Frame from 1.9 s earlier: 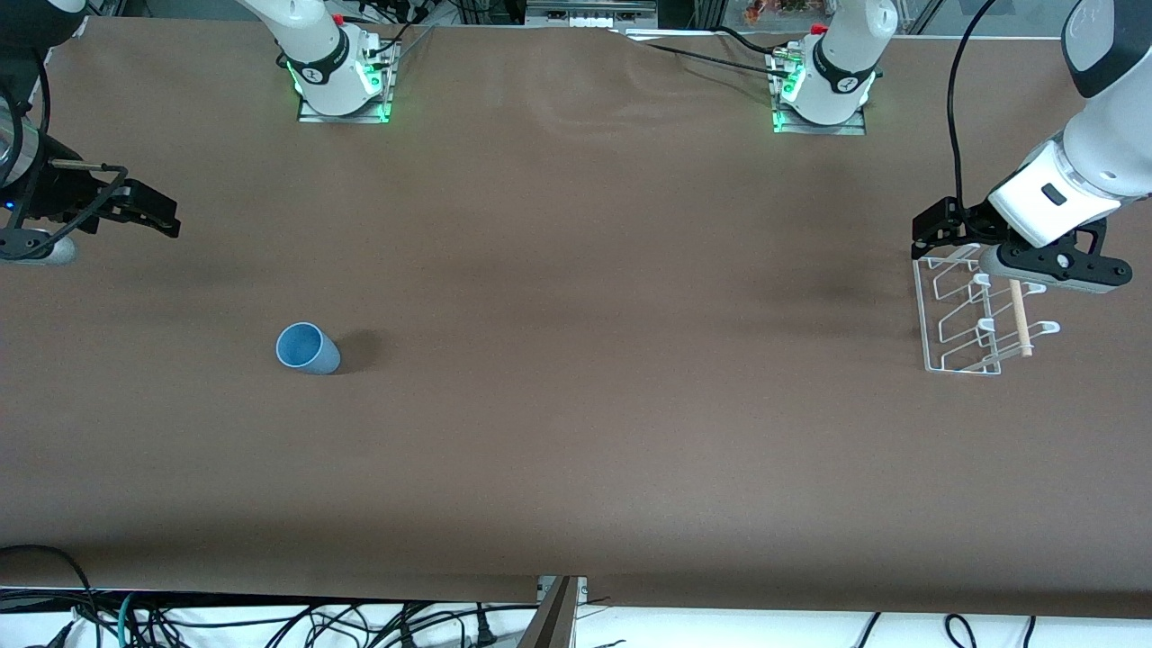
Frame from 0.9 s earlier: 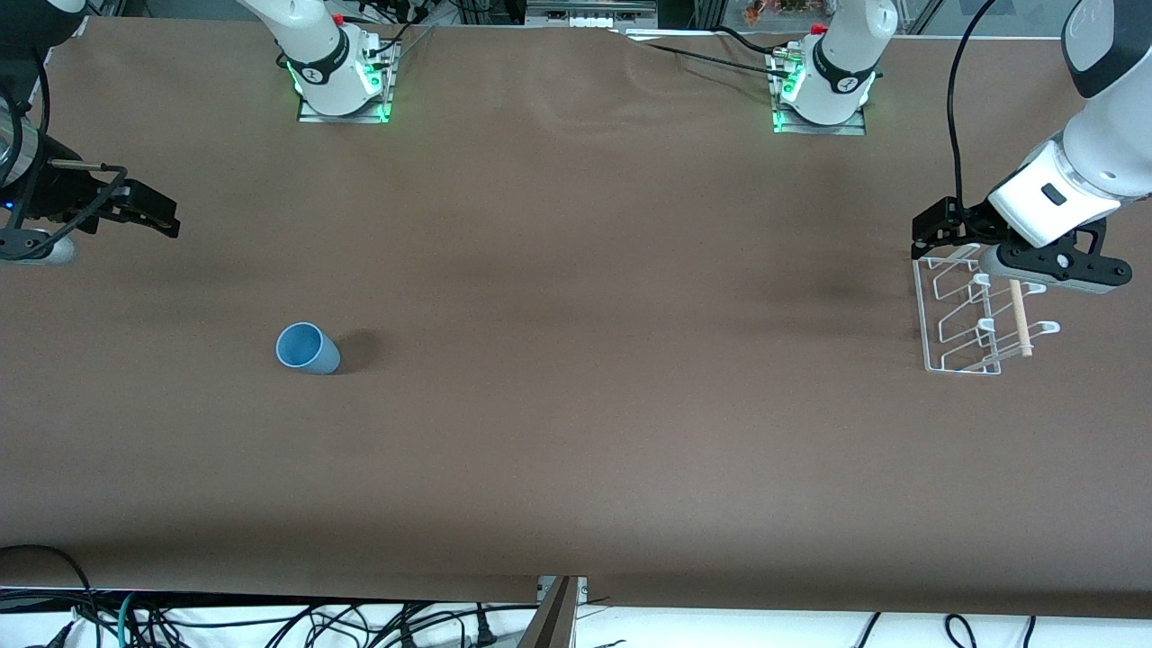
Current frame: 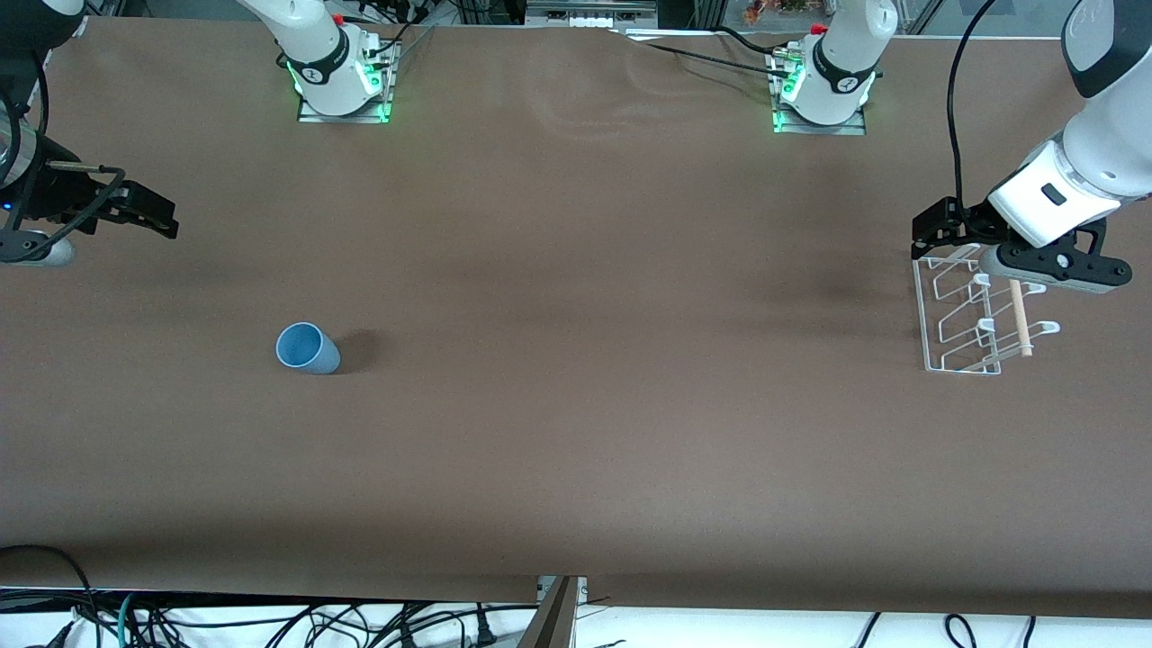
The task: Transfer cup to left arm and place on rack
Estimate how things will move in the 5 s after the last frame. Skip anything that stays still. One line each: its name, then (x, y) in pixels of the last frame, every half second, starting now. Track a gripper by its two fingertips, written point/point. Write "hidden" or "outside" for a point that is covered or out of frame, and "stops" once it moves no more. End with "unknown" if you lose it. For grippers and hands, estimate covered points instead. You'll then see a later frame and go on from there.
blue plastic cup: (308, 349) (308, 349) (308, 349) (308, 349) (308, 349) (308, 349) (308, 349) (307, 350) (309, 356) (335, 361) (402, 347)
robot's right gripper: (97, 227)/(171, 231) (97, 235)/(170, 240) (159, 293)/(222, 297) (215, 337)/(271, 340) (229, 346)/(282, 349) (241, 352)/(292, 355) (246, 352)/(296, 354) (263, 353)/(287, 354) (276, 354)/(280, 354) (304, 357)/(306, 358) (371, 343)/(373, 343)

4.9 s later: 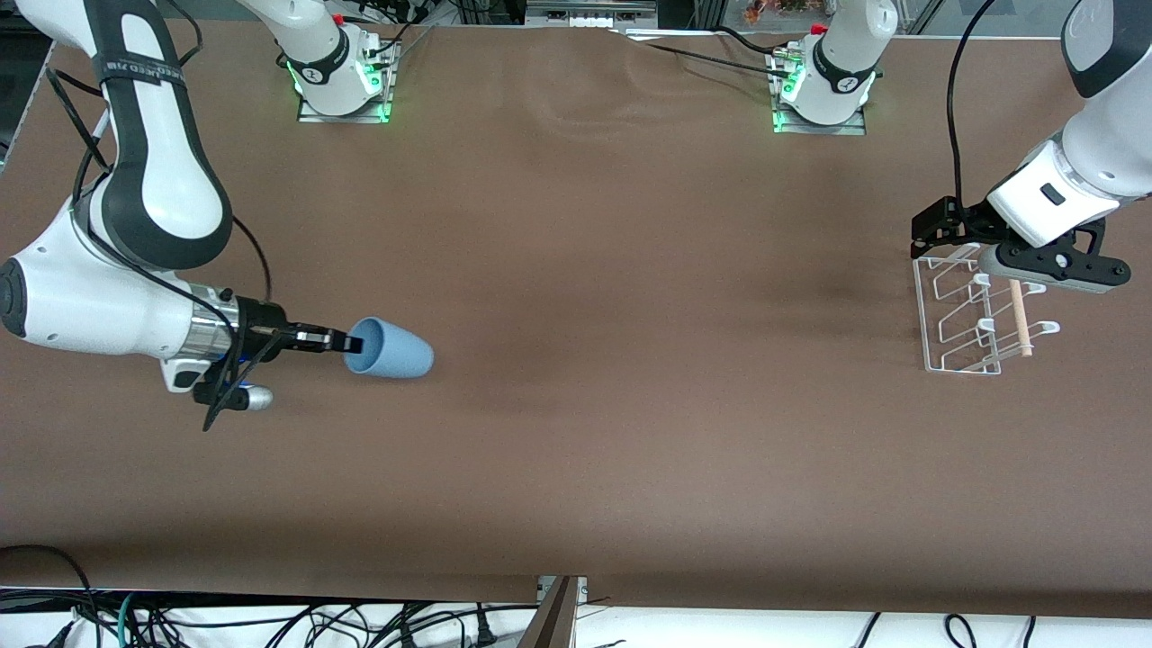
blue plastic cup: (389, 349) (470, 337) (551, 326) (597, 317) (613, 311) (622, 309) (620, 311) (623, 310) (634, 307) (645, 303) hidden
robot's left gripper: (915, 252)/(983, 265) (866, 249)/(932, 267) (830, 242)/(887, 279) (763, 209)/(800, 267) (700, 228)/(733, 296) (646, 271)/(670, 337) (637, 287)/(659, 351) (626, 291)/(639, 341) (629, 293)/(642, 342) (645, 286)/(658, 336) (752, 275)/(764, 323)
robot's right gripper: (354, 346)/(356, 346) (457, 326)/(459, 326) (532, 321)/(534, 320) (578, 312)/(579, 312) (586, 308)/(588, 308) (587, 308)/(588, 308) (585, 311)/(586, 311) (585, 311)/(586, 310) (582, 311)/(588, 311) (508, 328)/(526, 327) (380, 340)/(412, 337)

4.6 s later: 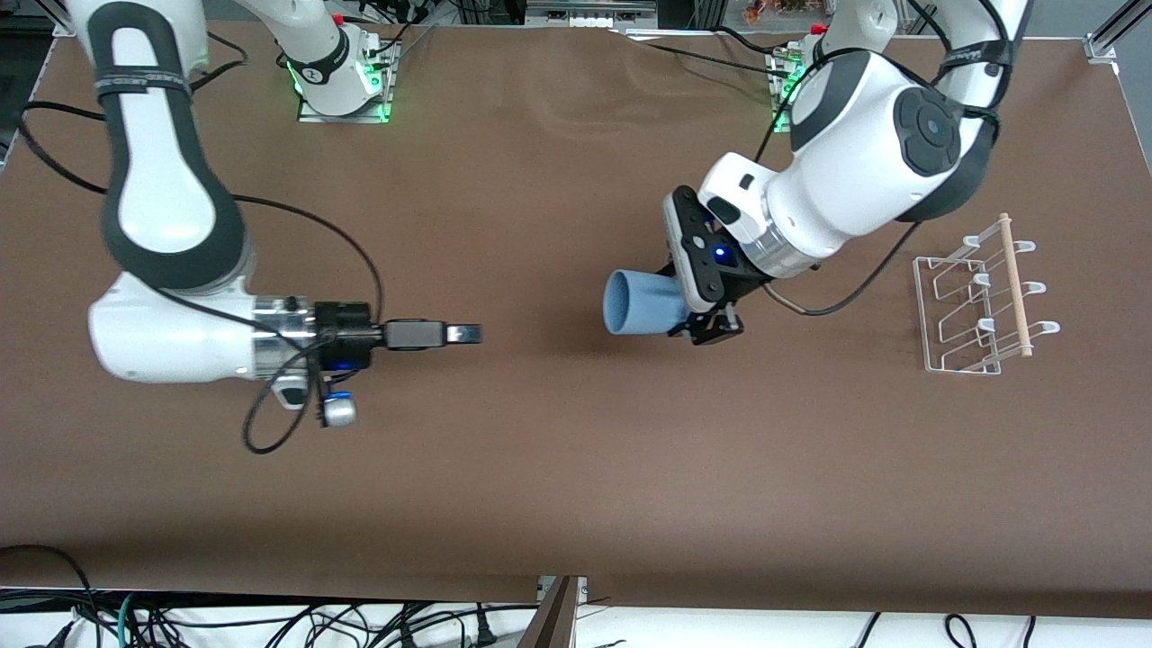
blue plastic cup: (648, 302) hidden hidden hidden hidden (1028, 306) (1026, 306) (1021, 308) (1017, 311) hidden hidden
robot's left gripper: (660, 281)/(673, 332) (787, 276)/(800, 324) (929, 278)/(953, 323) (987, 273)/(1027, 307) (1010, 280)/(1047, 315) (1010, 286)/(1044, 321) (1005, 287)/(1039, 323) (1000, 290)/(1034, 324) (998, 295)/(1032, 328) (988, 294)/(1033, 336) (954, 290)/(1008, 322)
robot's right gripper: (467, 333)/(485, 333) (354, 340)/(392, 336) (250, 338)/(308, 334) (131, 306)/(202, 308) (61, 266)/(135, 274) (66, 238)/(142, 241) (60, 223)/(137, 226) stops

